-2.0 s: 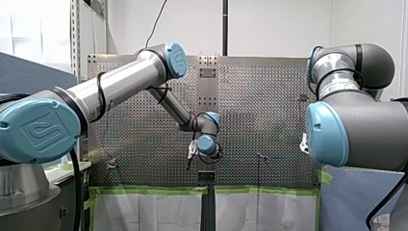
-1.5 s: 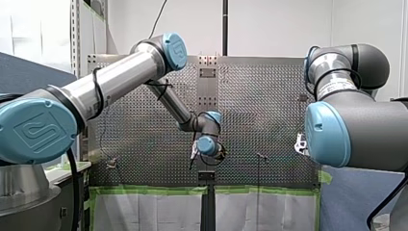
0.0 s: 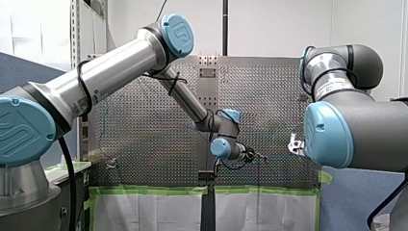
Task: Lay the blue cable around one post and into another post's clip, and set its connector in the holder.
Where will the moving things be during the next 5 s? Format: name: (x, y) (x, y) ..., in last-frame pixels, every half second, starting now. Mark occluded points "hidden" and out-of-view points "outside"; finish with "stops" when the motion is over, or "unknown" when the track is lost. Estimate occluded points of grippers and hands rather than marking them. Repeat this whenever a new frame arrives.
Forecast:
robot's left gripper: (252, 156) (252, 156) (245, 160) (235, 162) (233, 162) (222, 161) (226, 158) (227, 158) (231, 157) (240, 154) (241, 154)

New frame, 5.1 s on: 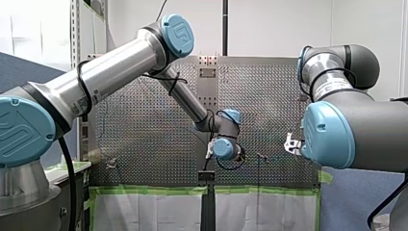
blue cable with connector: (195, 130) (195, 131) (195, 132) (195, 134) (193, 136) (193, 138) (193, 138) stops
robot's left gripper: (241, 154) (241, 154) (237, 162) (240, 150) (228, 135) (215, 120) (210, 113) (199, 108) (191, 117) (182, 132) (170, 148)
robot's right gripper: (303, 147) (303, 147) (303, 147) (303, 147) (301, 147) (298, 147) (297, 147) (296, 149) (296, 147) (293, 139) (291, 131)

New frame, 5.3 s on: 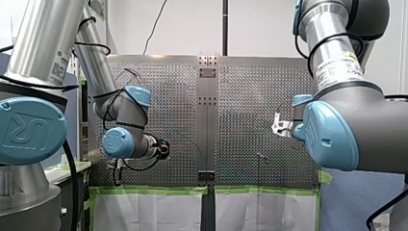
blue cable with connector: (190, 140) (191, 137) (194, 130) (195, 126) (195, 126) (196, 122) stops
robot's right gripper: (290, 128) (287, 122) (286, 112) (293, 104) (300, 105) (305, 96) (311, 93) (310, 96) (309, 96) (306, 96) (305, 95)

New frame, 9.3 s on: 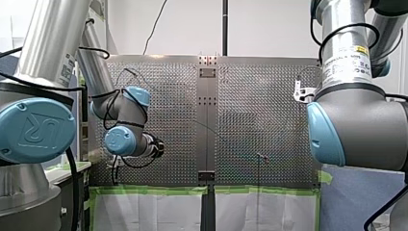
robot's left gripper: (160, 149) (160, 149) (160, 149) (160, 149) (160, 149) (160, 149) (160, 149) (162, 149) (162, 149) (171, 133) (173, 129)
robot's right gripper: (303, 97) (303, 97) (304, 97) (304, 97) (306, 97) (312, 98) (322, 106) (313, 95) (297, 100) (279, 101) (264, 107)

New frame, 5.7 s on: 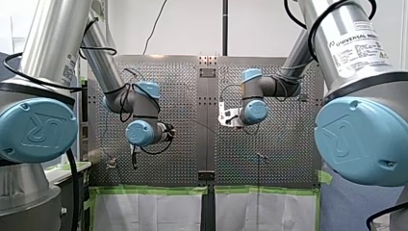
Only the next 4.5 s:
robot's left gripper: (171, 132) (163, 134) (160, 135) stops
robot's right gripper: (238, 121) (227, 125) (215, 127) (220, 129) stops

